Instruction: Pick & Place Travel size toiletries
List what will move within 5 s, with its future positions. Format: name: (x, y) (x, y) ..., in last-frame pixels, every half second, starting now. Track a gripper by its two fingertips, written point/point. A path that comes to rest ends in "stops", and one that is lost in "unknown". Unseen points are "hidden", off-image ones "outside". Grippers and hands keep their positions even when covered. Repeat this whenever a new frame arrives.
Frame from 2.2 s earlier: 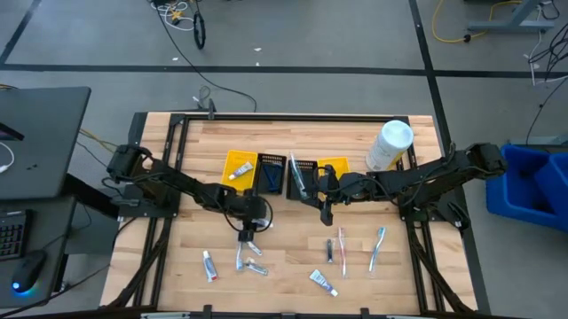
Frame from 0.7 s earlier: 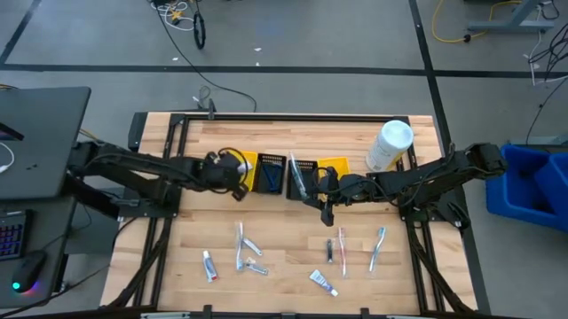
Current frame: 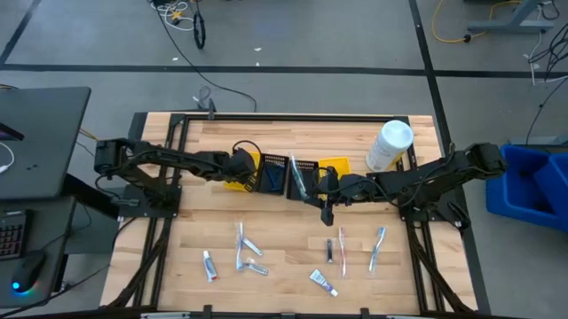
robot's left gripper: (246, 170)/(249, 173) (241, 169)/(244, 172) (240, 168)/(244, 172) (239, 171)/(247, 177) (245, 200)/(248, 209) (251, 223)/(250, 234) (250, 234)/(246, 245) (242, 241)/(235, 250) (238, 242)/(229, 249) (243, 240)/(234, 246) (246, 243)/(237, 246)

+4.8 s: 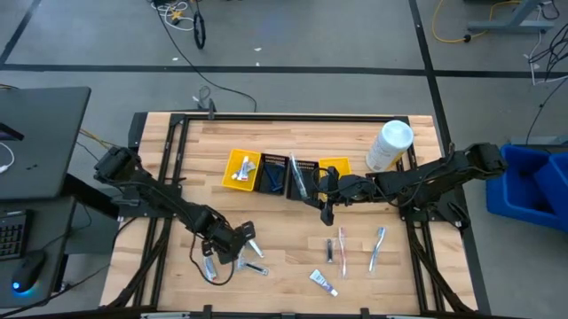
wrapped pale blue toothbrush: (241, 245) (241, 245) (243, 244) (250, 232) (264, 208) (280, 181) (281, 180) (282, 179) (286, 178) (299, 176) (308, 175)
robot's left gripper: (245, 244)/(235, 248) (247, 244)/(237, 246) (240, 244)/(238, 245) (247, 234)/(245, 235) (274, 195)/(274, 197) (278, 183)/(279, 185) (279, 182)/(280, 185) (278, 181)/(279, 183) (277, 179)/(280, 186) (273, 178)/(276, 186) (244, 165)/(247, 170)
robot's right gripper: (305, 203)/(307, 191) (305, 202)/(307, 192) (305, 203)/(307, 191) (304, 202)/(306, 191) (292, 200)/(294, 187) (282, 188)/(284, 177) (274, 185)/(275, 178) (276, 178)/(276, 177) (276, 180)/(276, 179) (302, 172)/(302, 171) (303, 173)/(303, 172)

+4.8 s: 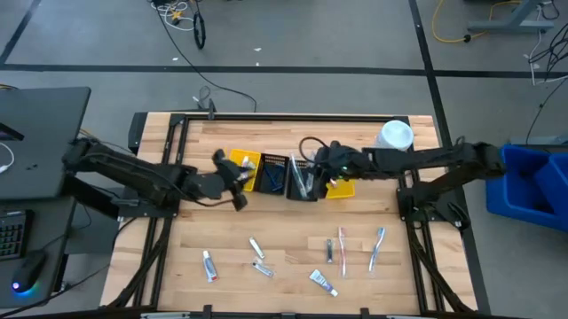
wrapped pale blue toothbrush: (311, 175) (305, 175) (299, 176) stops
robot's left gripper: (254, 170)/(257, 176) (241, 165)/(244, 170) (241, 166)/(243, 171) (240, 171)/(241, 175) (243, 179)/(244, 183) (244, 180)/(245, 185) stops
robot's right gripper: (306, 170)/(307, 168) (300, 175)/(300, 174) (296, 173)/(300, 166) (290, 181)/(294, 169) (308, 234)/(305, 222) (330, 262)/(322, 253) (333, 261)/(323, 253) (332, 260)/(324, 254) (328, 256)/(324, 252) (314, 225)/(312, 221) (324, 179)/(326, 175)

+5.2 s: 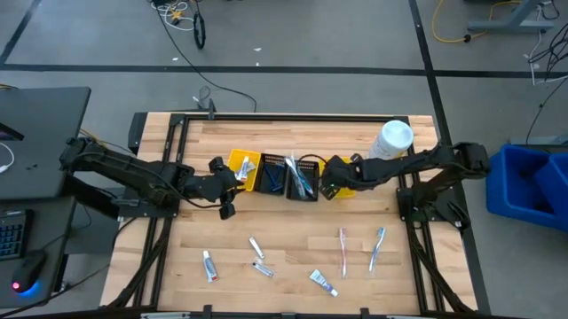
blue and red toothpaste tube: (209, 267) (209, 267) (209, 267) (209, 267) (209, 267) (209, 267) (209, 267) hidden hidden hidden (242, 192)
robot's left gripper: (244, 185)/(245, 189) (244, 185)/(245, 189) (244, 186)/(245, 191) (244, 192)/(245, 196) (246, 205)/(246, 210) (237, 242)/(235, 249) (214, 255)/(207, 266) (213, 260)/(205, 267) (219, 260)/(214, 265) (227, 250)/(226, 252) (243, 185)/(244, 187)
robot's right gripper: (331, 176)/(334, 173) (332, 175)/(336, 172) (320, 172)/(327, 164) (291, 189)/(294, 181) (298, 204)/(301, 193) stops

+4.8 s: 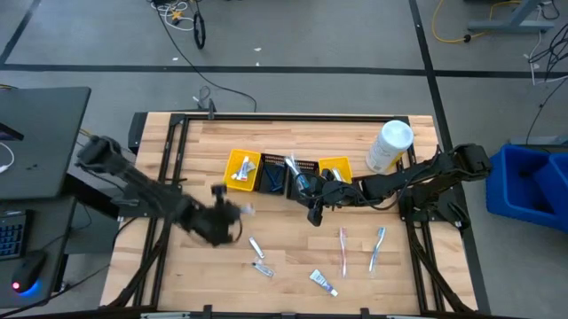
blue and red toothpaste tube: (240, 209) (243, 167) hidden hidden hidden hidden hidden hidden hidden (243, 164) (243, 164)
wrapped pink toothbrush: (343, 252) (343, 252) (343, 252) (343, 252) (343, 252) (343, 252) (343, 252) (343, 252) (341, 241) (335, 227) (316, 199)
robot's left gripper: (241, 211)/(242, 214) (243, 169)/(244, 171) (243, 169)/(245, 171) (239, 164)/(244, 169) (249, 160)/(255, 167) (254, 171)/(257, 178) (254, 174)/(258, 181) (255, 173)/(259, 180) (255, 173)/(259, 180) (237, 162)/(242, 169) (234, 158)/(239, 165)
robot's right gripper: (297, 202)/(301, 192) (297, 201)/(301, 192) (297, 201)/(301, 192) (297, 202)/(301, 192) (297, 201)/(300, 192) (297, 203)/(302, 192) (330, 239)/(336, 233) (339, 249)/(349, 243) (344, 244)/(347, 243) (316, 231)/(317, 231) (295, 175)/(296, 174)

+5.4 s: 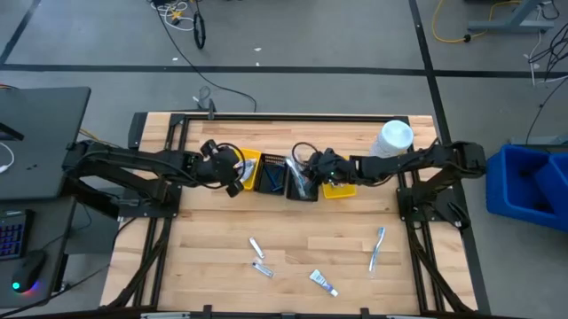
silver nail clipper: (257, 247) (257, 247) (257, 247) (257, 247) (257, 247) (256, 248) (256, 248) (263, 240) (284, 215) (296, 211) (296, 211)
robot's left gripper: (237, 160)/(242, 167) (237, 158)/(242, 165) (237, 158)/(242, 165) (240, 166)/(244, 174) (255, 207)/(254, 215) (258, 234)/(254, 242) (255, 240)/(250, 249) (257, 237)/(256, 241) (280, 213)/(279, 217) (287, 209)/(286, 213) (287, 209)/(286, 213)
robot's right gripper: (302, 171)/(302, 170) (300, 178)/(302, 174) (295, 182)/(300, 172) (299, 203)/(302, 193) (300, 213)/(303, 201) (300, 212)/(303, 202) (300, 212)/(303, 202) (300, 212)/(303, 202) (293, 219)/(294, 206) (292, 219)/(294, 205) (293, 214)/(293, 210)

